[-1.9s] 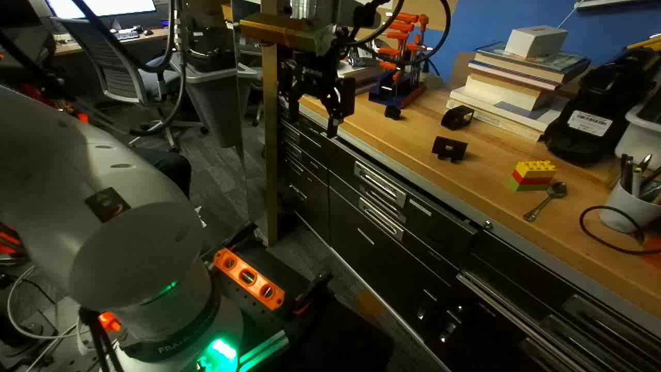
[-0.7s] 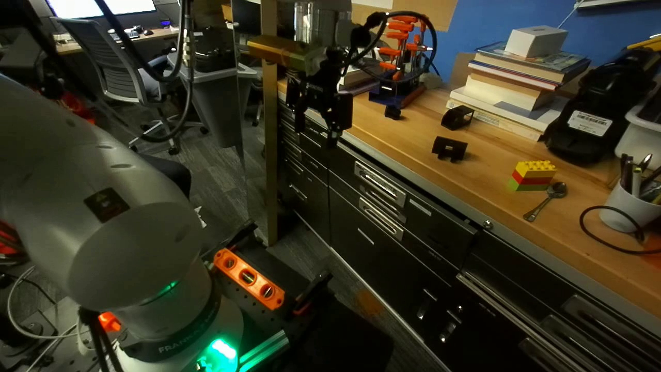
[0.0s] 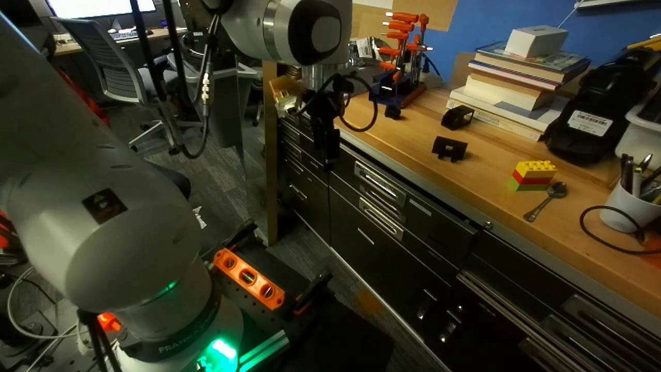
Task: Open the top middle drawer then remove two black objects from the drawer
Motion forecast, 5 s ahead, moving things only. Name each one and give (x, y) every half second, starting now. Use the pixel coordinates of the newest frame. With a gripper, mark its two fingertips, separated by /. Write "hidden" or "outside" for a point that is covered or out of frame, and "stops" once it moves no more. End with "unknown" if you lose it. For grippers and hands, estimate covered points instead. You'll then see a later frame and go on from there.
gripper: (329, 170)/(319, 151) (323, 179)/(326, 157) (333, 178)/(347, 155) (349, 171)/(365, 145) (347, 190)/(363, 165) (356, 184)/(372, 160) (359, 189)/(375, 166) (360, 190)/(377, 168) (362, 186)/(379, 164) (361, 190)/(378, 168) (358, 195)/(375, 174)

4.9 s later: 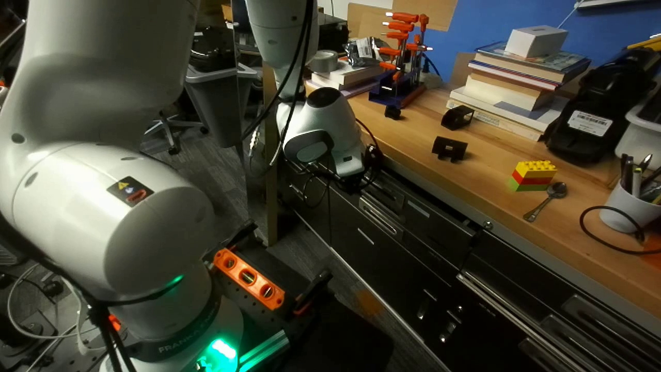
black metal drawer: (393, 200) (388, 204) (383, 207) (377, 211) (367, 217) (359, 221) stops
small black plastic mount: hidden hidden hidden (361, 192) (343, 201) (334, 206) stops
boxy black plastic bracket: hidden hidden hidden (396, 192) (380, 202) (370, 208) stops
gripper: (359, 193)/(376, 172) (353, 217)/(372, 198) (342, 223)/(362, 208) (329, 222)/(352, 211) (305, 226)/(332, 219) (321, 201)/(339, 188) (329, 187)/(335, 169) (319, 191)/(315, 171) (312, 199)/(299, 178) (335, 211)/(321, 189) (333, 209)/(321, 187)

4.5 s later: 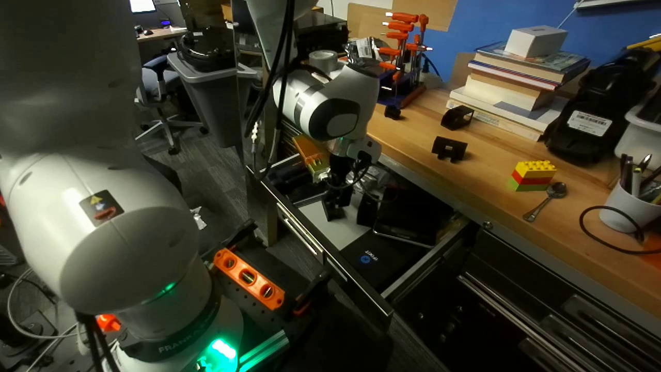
small black plastic mount: (333, 208) (333, 208) (333, 208) (333, 208) (334, 208) (340, 188) (359, 168) (381, 148) (403, 128) (410, 127) (411, 126)
gripper: (334, 211)/(321, 189) (333, 209)/(321, 187) (333, 210)/(324, 189) (332, 211)/(325, 194) (331, 208)/(327, 198) (338, 191)/(334, 182) (351, 150)/(346, 142) (382, 109)/(375, 103) (407, 120)/(399, 114) (417, 124)/(408, 119) (421, 124)/(407, 114)

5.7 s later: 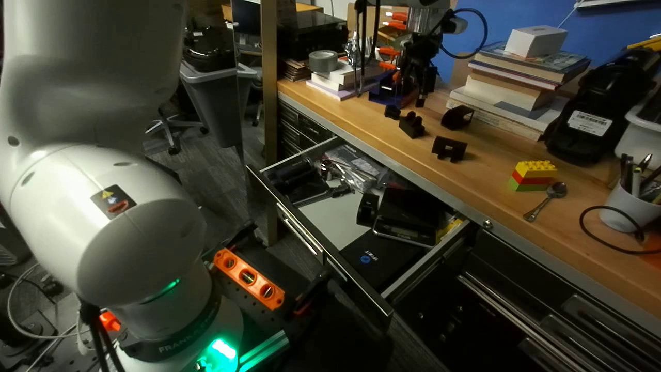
gripper: (420, 107)/(407, 96) (392, 107)/(384, 97) (358, 138)/(357, 126) (348, 171)/(353, 156) (353, 190)/(363, 173) (363, 202)/(374, 185) (362, 206)/(373, 188) (363, 211)/(373, 192) (363, 213)/(372, 193) (365, 211)/(372, 191) (369, 212)/(374, 192)

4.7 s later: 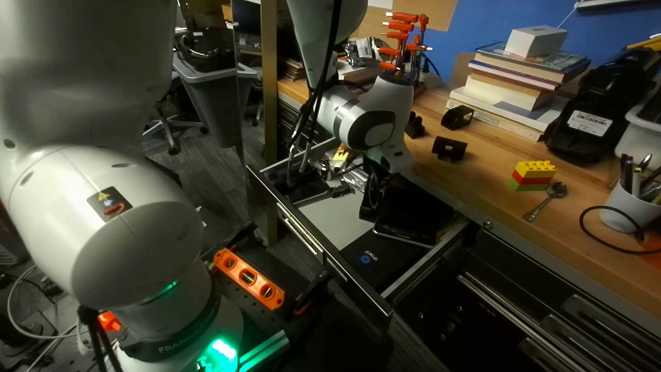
boxy black plastic bracket: (370, 206) (372, 203) (375, 200) (373, 185) (369, 161) (367, 141) (367, 124) (375, 119) (391, 121) (403, 123) (400, 124)
gripper: (367, 212)/(373, 191) (371, 212)/(376, 192) (373, 208)/(376, 196) (374, 201)/(376, 193) (370, 177)/(371, 170) (367, 132)/(365, 126) (367, 124)/(362, 119) (376, 126)/(369, 122) (397, 129)/(389, 126) (411, 131)/(402, 129) (407, 131)/(399, 129)

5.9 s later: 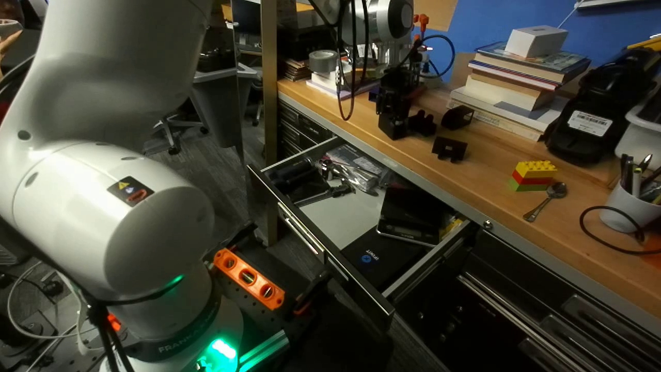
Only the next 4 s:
gripper: (397, 133)/(388, 130) (397, 135)/(381, 129) (392, 134)/(377, 126) (394, 132)/(380, 124) (399, 128)/(386, 123) (400, 118)/(387, 113) (401, 109)/(388, 102) (403, 101)/(390, 95) (390, 98)/(377, 92)

